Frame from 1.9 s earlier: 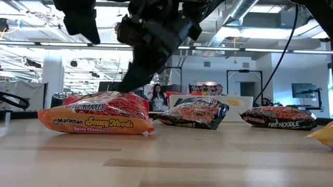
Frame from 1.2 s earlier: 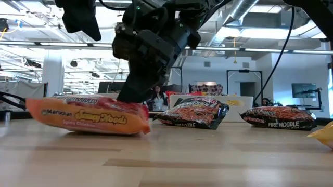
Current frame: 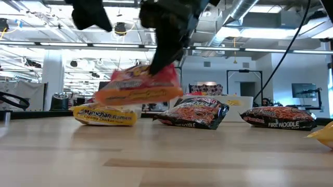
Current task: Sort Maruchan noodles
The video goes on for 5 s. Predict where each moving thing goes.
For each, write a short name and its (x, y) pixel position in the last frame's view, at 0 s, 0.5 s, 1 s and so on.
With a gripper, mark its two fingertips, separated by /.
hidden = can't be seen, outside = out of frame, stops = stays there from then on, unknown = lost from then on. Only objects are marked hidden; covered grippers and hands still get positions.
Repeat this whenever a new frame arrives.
red and orange Saucy Noods packet: (139, 86) (161, 84) (182, 82) (189, 86) (186, 92) (185, 95) stops
robot's left gripper: (102, 37)/(102, 37) (125, 35)/(125, 35) (128, 36)/(128, 36) (127, 41)/(127, 41) (126, 42)/(126, 42) (121, 46)/(121, 46) (121, 45)/(121, 45) (114, 27)/(114, 27) (94, 13)/(94, 13) (90, 14)/(90, 14) (90, 14)/(90, 14)
robot's right gripper: (152, 73)/(152, 73) (173, 67)/(173, 67) (189, 71)/(189, 71) (191, 81)/(191, 81) (186, 87)/(186, 87) (193, 92)/(193, 91) (194, 80)/(194, 78) (211, 72)/(212, 74) (224, 65)/(225, 71) (251, 48)/(251, 54) (258, 58)/(262, 65)

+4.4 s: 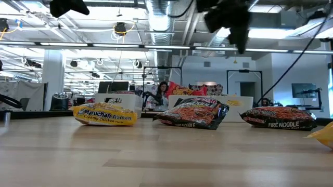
black Fire Noodle packet: (193, 113) (193, 113) (193, 113) (193, 113) (193, 114) (191, 112) (174, 89) (153, 43) (150, 28) stops
robot's left gripper: (89, 13)/(89, 13) (90, 14)/(90, 14) (90, 14)/(90, 14) (89, 15)/(89, 15) (88, 16)/(88, 16) (89, 17)/(89, 17) (80, 24)/(81, 20) (91, 30)/(94, 21) (119, 21)/(122, 5) (134, 30)/(137, 13) (142, 26)/(143, 6)
robot's right gripper: (242, 49)/(242, 55) (262, 55)/(265, 62) (214, 61)/(220, 71) (202, 84)/(208, 94) (198, 106)/(205, 115) (196, 106)/(197, 107) (178, 84)/(178, 84) (156, 29)/(156, 29) (158, 21)/(158, 21) (159, 21)/(159, 21) (161, 22)/(161, 22)

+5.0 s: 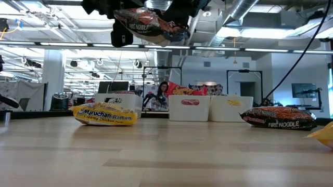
black Fire Noodle packet: (151, 27) (153, 29) (144, 40) (135, 51) (126, 63) (126, 74) (126, 85) (126, 92) stops
robot's left gripper: (142, 26)/(143, 6) (142, 18)/(142, 12) (142, 15)/(142, 15) (129, 24)/(129, 24) (119, 51)/(119, 51) (114, 72)/(114, 72) (118, 85)/(118, 85) (115, 92)/(116, 90) (113, 90)/(118, 85) (117, 70)/(122, 65) (128, 68)/(132, 61)
robot's right gripper: (161, 22)/(161, 22) (164, 23)/(163, 26) (167, 21)/(167, 30) (183, 9)/(184, 18) (190, 10)/(189, 18) (191, 12)/(189, 19) (190, 15)/(190, 21) stops

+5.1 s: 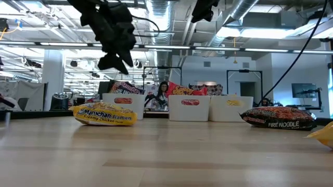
robot's left gripper: (127, 74)/(132, 67) (108, 98)/(113, 95) (99, 99)/(104, 99) (108, 97)/(113, 92) (104, 99)/(108, 98) (108, 90)/(113, 86) (107, 56)/(110, 49) (95, 45)/(96, 36) (91, 43)/(90, 34) (92, 43)/(90, 34) (92, 45)/(91, 37)
robot's right gripper: (193, 16)/(192, 23) (193, 16)/(192, 23) (193, 16)/(193, 23) (194, 16)/(194, 23) (194, 16)/(194, 23) (195, 16)/(194, 23) (209, 14)/(210, 24) outside/(224, 3) outside/(276, 8) outside/(319, 46) outside

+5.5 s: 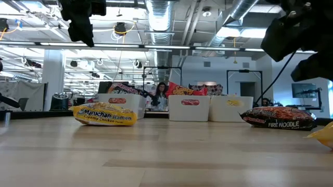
yellow ramen packet: (328, 136) (330, 137) hidden (323, 132) (292, 112) (240, 78) (227, 66) (226, 71) (226, 87) (224, 92) (225, 97)
robot's right gripper: outside outside outside outside (289, 98)/(289, 98) (234, 65)/(234, 65) (226, 50)/(226, 50) (228, 64)/(228, 64) (228, 80)/(227, 80) (225, 86)/(225, 85) (225, 87)/(226, 85)

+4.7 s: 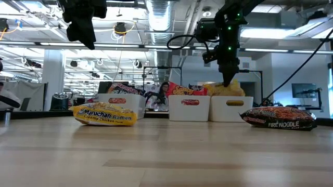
yellow ramen packet: (224, 93) (225, 100) (226, 102) stops
robot's left gripper: (93, 48)/(94, 42) (93, 48)/(94, 42) (93, 49)/(94, 43) (51, 45)/(49, 34) (13, 23)/(5, 4) outside outside outside outside outside outside
robot's right gripper: (225, 86)/(225, 85) (226, 83)/(227, 80) (216, 73)/(220, 72) (213, 69)/(218, 71) (210, 66)/(218, 70) (208, 60)/(217, 65) (204, 54)/(213, 61) (207, 52)/(213, 59) (206, 52)/(213, 59) (206, 52)/(213, 59) (201, 49)/(208, 57)

